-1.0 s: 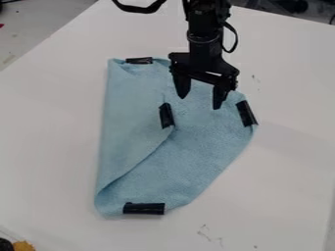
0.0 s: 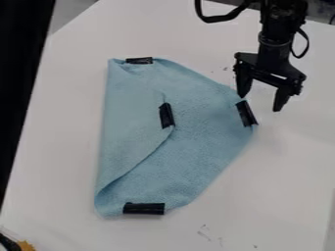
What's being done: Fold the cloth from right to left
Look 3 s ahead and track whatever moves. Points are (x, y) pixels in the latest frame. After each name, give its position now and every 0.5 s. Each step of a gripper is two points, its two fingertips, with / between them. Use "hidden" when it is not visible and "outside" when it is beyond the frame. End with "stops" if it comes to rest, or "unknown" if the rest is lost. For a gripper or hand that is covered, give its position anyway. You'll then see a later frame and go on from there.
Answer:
light blue cloth with black tape: (164, 133) (162, 133) (161, 133) (159, 134) (154, 136) (149, 138) (146, 140)
black robot gripper: (242, 97)/(276, 112) (240, 102)/(266, 112) (239, 106)/(255, 112) (237, 110)/(245, 112) (204, 112)/(209, 112) (162, 114)/(167, 111) (138, 115)/(142, 111)

